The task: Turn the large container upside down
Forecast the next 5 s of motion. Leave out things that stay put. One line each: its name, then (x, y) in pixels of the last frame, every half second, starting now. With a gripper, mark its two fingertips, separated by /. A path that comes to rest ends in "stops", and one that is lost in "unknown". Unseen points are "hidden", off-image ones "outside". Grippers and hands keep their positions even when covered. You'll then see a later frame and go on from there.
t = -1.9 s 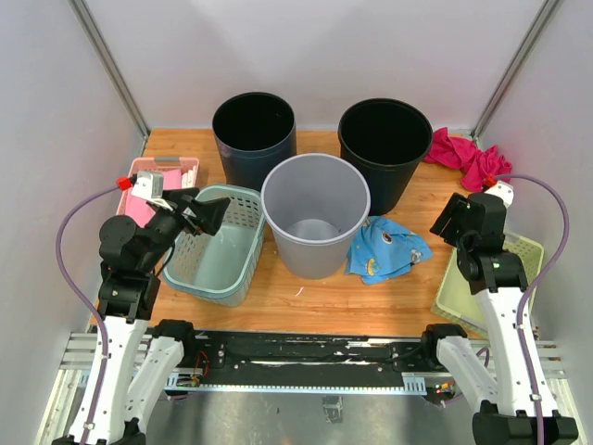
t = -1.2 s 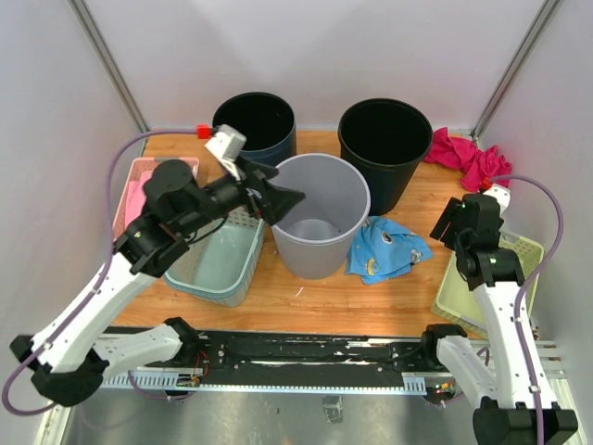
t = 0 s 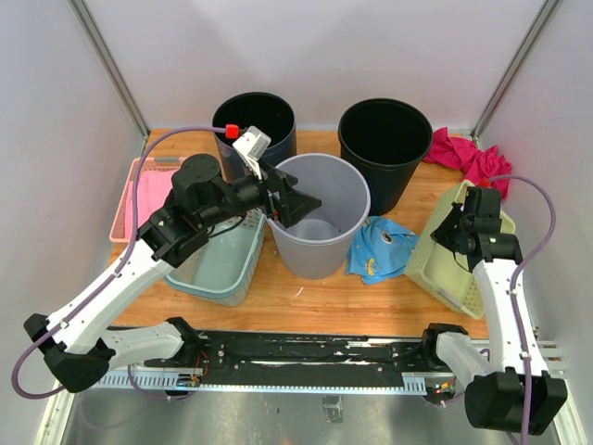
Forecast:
light green perforated basket: (459, 248) (424, 230) (420, 232) (423, 237) (435, 242) (440, 245) (432, 237) (416, 221) (414, 223) (421, 235) (429, 248)
black bin: (384, 154) (384, 154) (384, 154) (384, 154) (384, 154) (384, 154) (384, 154) (379, 151) (377, 150) (372, 147) (372, 146)
blue printed cloth: (384, 249) (379, 249) (379, 249) (381, 249) (382, 249) (382, 249) (381, 247) (379, 243) (375, 241) (374, 235) (376, 235)
robot's right gripper: (434, 234)/(435, 235) (417, 215)/(417, 216) (417, 217)/(417, 218) (426, 225)/(432, 235) (444, 233)/(455, 244) (455, 239)/(460, 243) (433, 228)/(433, 228) (424, 206)/(424, 207) (432, 221)/(431, 223) (456, 248)/(459, 256) (452, 239)/(463, 252)

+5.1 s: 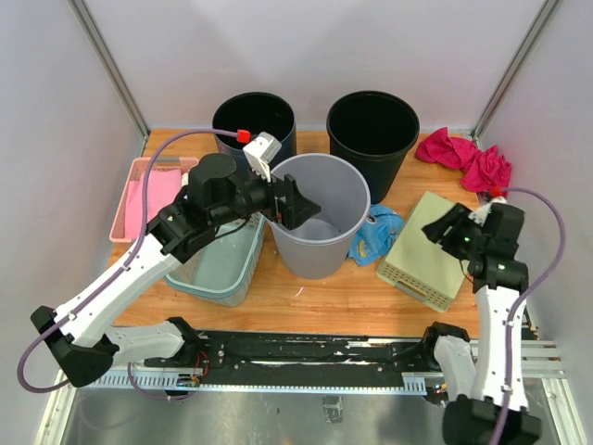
light green perforated basket: (431, 251) (440, 253) (475, 262) stops
large grey bin: (315, 214) (315, 214) (315, 214) (315, 214) (315, 214) (315, 214) (315, 214) (315, 214) (321, 214) (338, 214) (346, 223)
robot's left gripper: (295, 190)/(320, 206) (259, 178)/(290, 187) (265, 175)/(297, 184) (271, 175)/(303, 186) (290, 187)/(321, 199) (259, 177)/(293, 185) (217, 185)/(250, 181) (220, 191)/(253, 186) (222, 190)/(254, 185) (223, 192)/(255, 188) (241, 189)/(270, 189)
robot's right gripper: (425, 228)/(439, 237) (374, 226)/(387, 231) (424, 239)/(439, 246) (422, 259)/(437, 265) (418, 215)/(435, 220) (349, 202)/(365, 192) (302, 239)/(314, 218) (303, 239)/(314, 220) (306, 255)/(317, 231) (309, 239)/(310, 237) (342, 221)/(344, 220)

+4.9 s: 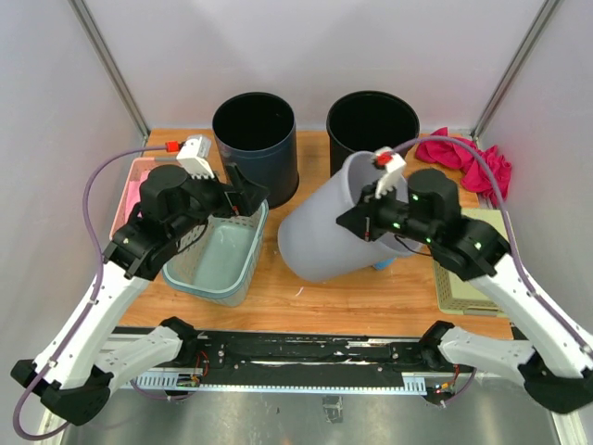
large grey bin: (349, 219) (324, 250) (333, 257) (341, 259) (346, 254) (335, 243) (330, 225) (352, 223) (371, 235) stops
blue printed cloth: (388, 237) (388, 236) (381, 234) (378, 234) (377, 234) (376, 234) (373, 234) hidden (350, 228) stops
robot's left gripper: (238, 188)/(267, 188) (262, 195)/(288, 200) (265, 212)/(292, 220) (267, 242)/(294, 246) (288, 244)/(309, 246) (281, 214)/(303, 217) (291, 191)/(311, 196) (325, 212)/(335, 220) (330, 211)/(342, 218) (334, 209)/(347, 216) (336, 199)/(352, 206)
robot's right gripper: (336, 220)/(338, 219) (350, 238)/(351, 238) (365, 248)/(379, 252) (375, 248)/(392, 252) (377, 248)/(394, 251) (365, 241)/(378, 246) (352, 254)/(361, 260) (357, 283)/(370, 291) (380, 294)/(402, 301) (393, 286)/(417, 291) (416, 261)/(443, 264)

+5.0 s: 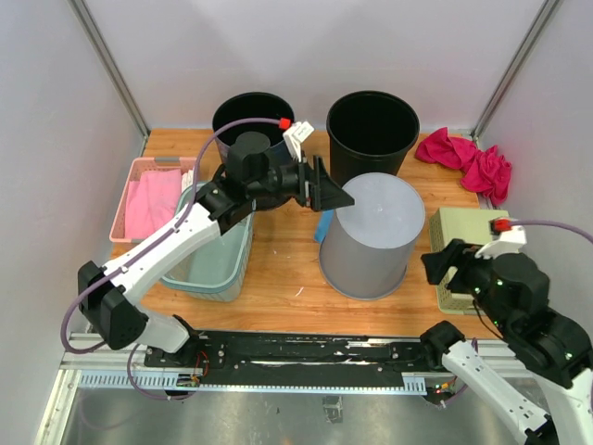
black bin: (372, 146) (372, 146) (372, 146) (372, 146) (373, 146) (377, 143) (364, 156) (367, 173) (370, 175) (374, 173) (375, 172)
robot's left gripper: (338, 193)/(354, 201) (363, 216)/(379, 227) (321, 188)/(343, 202) (292, 205)/(317, 211) (289, 206)/(315, 212) (297, 205)/(324, 209) (295, 172)/(325, 176) (297, 167)/(325, 167) (305, 173)/(332, 173) (320, 167)/(344, 167) (338, 158)/(357, 156)
robot's right gripper: (424, 254)/(452, 257) (411, 160)/(445, 163) (352, 129)/(377, 122) (334, 148)/(348, 141) (339, 151)/(343, 149) (364, 119)/(366, 119) (394, 128)/(394, 128) (407, 155)/(413, 162) (411, 159)/(419, 166) stops

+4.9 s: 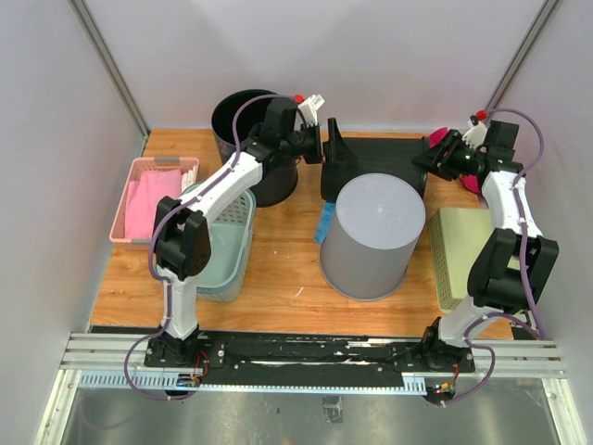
black bin: (375, 172) (375, 172) (375, 172) (387, 173) (393, 165) (380, 156) (391, 147) (408, 142) stops
robot's left gripper: (336, 160)/(356, 158) (318, 144)/(347, 142) (318, 161)/(347, 159) (336, 166)/(357, 165) (350, 140)/(368, 136) (384, 125)/(398, 123) (388, 137)/(403, 133) (389, 137)/(403, 135) (372, 131)/(392, 130) (356, 148)/(379, 146) (339, 148)/(362, 145)
robot's right gripper: (415, 160)/(422, 167) (415, 160)/(422, 167) (416, 161)/(422, 168) (420, 160)/(427, 167) (428, 150)/(434, 158) (422, 144)/(426, 153) (427, 184)/(434, 195) (431, 186)/(439, 195) (439, 155)/(449, 164) (399, 129)/(409, 133) (391, 139)/(396, 138)

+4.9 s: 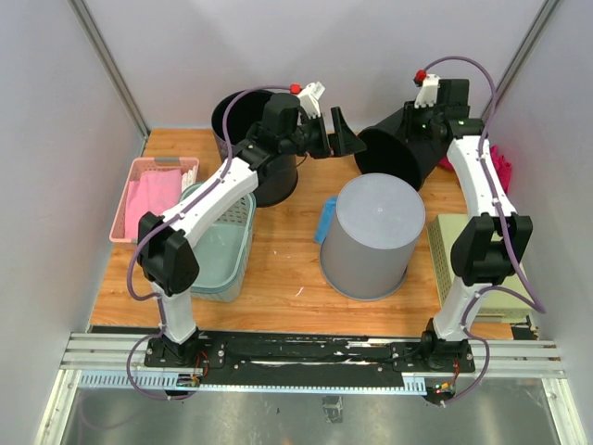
large grey bin: (372, 235) (372, 235) (372, 235) (372, 235) (372, 235) (372, 235) (372, 235) (374, 237) (379, 243) stops
black bin: (409, 143) (411, 141) (398, 136) (419, 146) (435, 154) stops
dark blue bin: (256, 147) (256, 147) (256, 147) (256, 147) (256, 147) (256, 147) (260, 150) (272, 155) (292, 153) (302, 159) (304, 158)
robot's left gripper: (343, 148)/(365, 146) (329, 149)/(352, 147) (322, 150)/(345, 148) (313, 144)/(338, 144) (273, 128)/(307, 130) (260, 123)/(295, 130) (285, 139)/(295, 142) (307, 131)/(307, 131) (301, 124)/(301, 124) (261, 137)/(269, 133) (252, 151)/(269, 147)
robot's right gripper: (395, 136)/(401, 135) (364, 142)/(368, 140) (335, 174)/(342, 171) (361, 161)/(375, 157) (387, 157)/(403, 155) (383, 159)/(406, 156) (400, 171)/(426, 168) (404, 173)/(430, 170) (405, 172)/(431, 170) (388, 157)/(409, 157) (357, 131)/(372, 134)

